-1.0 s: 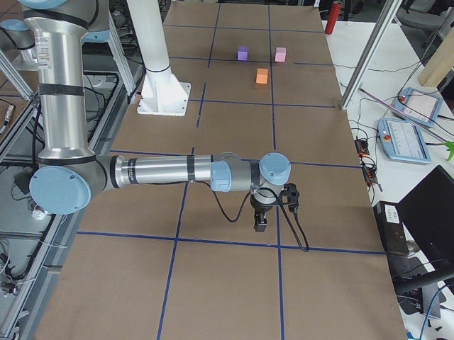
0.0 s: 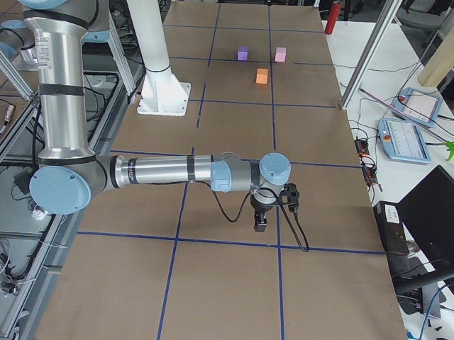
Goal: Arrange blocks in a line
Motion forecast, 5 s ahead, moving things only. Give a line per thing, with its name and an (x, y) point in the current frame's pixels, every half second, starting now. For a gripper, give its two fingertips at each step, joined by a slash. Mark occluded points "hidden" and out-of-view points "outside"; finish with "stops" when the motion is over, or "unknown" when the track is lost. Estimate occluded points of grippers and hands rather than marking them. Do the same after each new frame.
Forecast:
orange block: (262, 76) (262, 76) (262, 76) (262, 76) (262, 76) (263, 68) (264, 60) (265, 52) stops
right gripper: outside outside outside (268, 73)/(267, 67) (263, 79)/(263, 74) (263, 72)/(263, 67) (264, 63)/(264, 59) (265, 54)/(265, 50) (268, 40)/(268, 36) (271, 26)/(271, 22) (273, 13)/(273, 9)

